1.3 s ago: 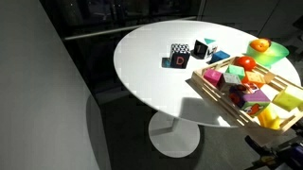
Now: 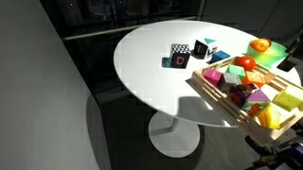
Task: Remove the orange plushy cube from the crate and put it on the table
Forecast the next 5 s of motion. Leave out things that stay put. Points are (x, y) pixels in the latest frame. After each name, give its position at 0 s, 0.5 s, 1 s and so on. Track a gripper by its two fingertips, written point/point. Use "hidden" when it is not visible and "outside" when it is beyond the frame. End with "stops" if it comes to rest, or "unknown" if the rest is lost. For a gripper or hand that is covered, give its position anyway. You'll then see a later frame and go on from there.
colorful plush cube: (249, 99) (249, 99) (249, 99) (249, 99) (249, 99) (249, 99) (248, 99) (247, 96) (244, 84) (234, 71) (217, 62)
yellow banana: (262, 109) (262, 109) (262, 109) (262, 109) (262, 109) (262, 109) (261, 109) (258, 108) (255, 106) stops
yellow-green block: (289, 98) (289, 98) (289, 98) (289, 98) (289, 98) (289, 98) (289, 99) (289, 102) (288, 104) stops
gripper: (290, 54)/(283, 69) (269, 64)/(269, 82) (264, 67)/(266, 86) (261, 72)/(266, 91) (250, 76)/(257, 96) (244, 84)/(253, 103) (243, 88)/(251, 105) (243, 89)/(246, 98) (245, 75)/(247, 82) (238, 60)/(238, 66) (220, 52)/(218, 57)

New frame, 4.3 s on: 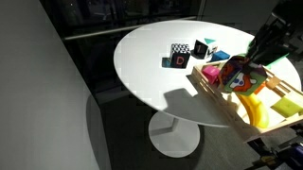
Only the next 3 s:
colorful plush cube: (242, 76) (225, 66) (211, 63) (192, 79) (177, 95) (176, 99) (176, 99)
gripper: (242, 67)/(243, 73) (229, 54)/(228, 60) (212, 54)/(209, 59) (213, 56)/(205, 65) (215, 57)/(206, 66) (223, 63)/(214, 71) (240, 57)/(228, 65)

